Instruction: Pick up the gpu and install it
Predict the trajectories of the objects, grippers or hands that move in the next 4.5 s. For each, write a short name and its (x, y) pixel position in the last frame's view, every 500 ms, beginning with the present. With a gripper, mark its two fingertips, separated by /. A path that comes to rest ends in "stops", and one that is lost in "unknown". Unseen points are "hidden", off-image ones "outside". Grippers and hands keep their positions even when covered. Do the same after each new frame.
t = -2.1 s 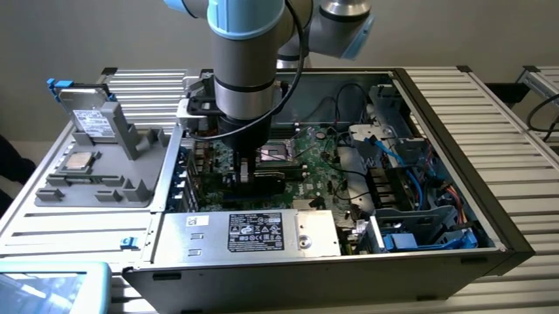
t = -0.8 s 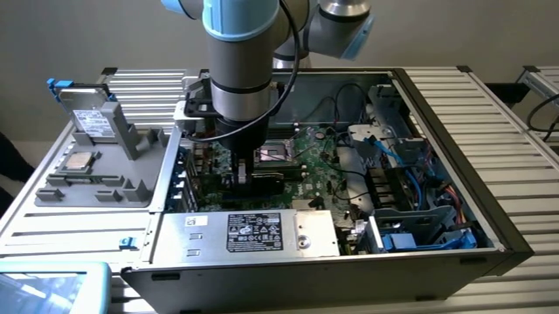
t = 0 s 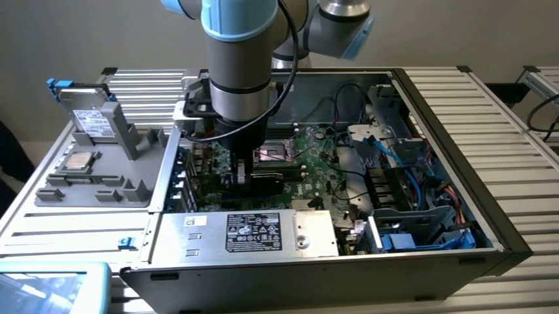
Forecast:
gripper: (243, 184)/(242, 193) (243, 184)/(243, 193) (243, 182)/(243, 194) (244, 176)/(244, 196) (243, 168)/(243, 188) (243, 160)/(242, 180) (242, 153)/(241, 173) stops

